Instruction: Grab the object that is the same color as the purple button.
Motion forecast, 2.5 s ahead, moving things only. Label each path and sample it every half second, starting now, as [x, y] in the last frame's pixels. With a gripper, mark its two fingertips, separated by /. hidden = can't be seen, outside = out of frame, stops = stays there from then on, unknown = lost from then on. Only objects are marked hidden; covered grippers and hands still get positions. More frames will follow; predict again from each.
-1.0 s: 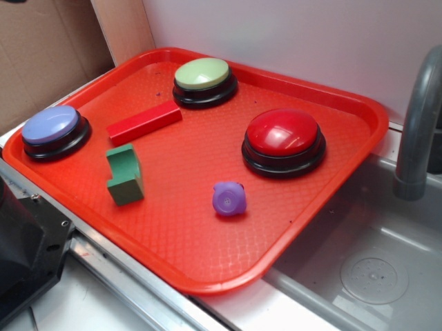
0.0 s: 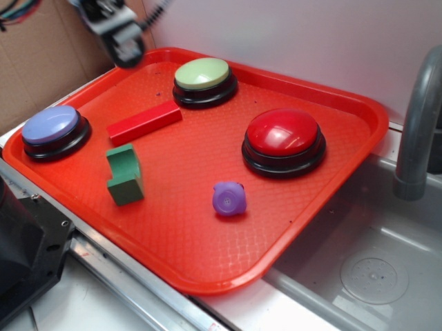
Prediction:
small purple toy: [229, 199] [229, 199] [229, 199] [228, 195] [219, 176] [182, 99]
robot's right gripper: [114, 40]/[137, 62] [198, 122]/[221, 153] [221, 181]/[247, 217] [222, 192]/[245, 220] [214, 173]/[235, 196] [167, 92]/[191, 106]

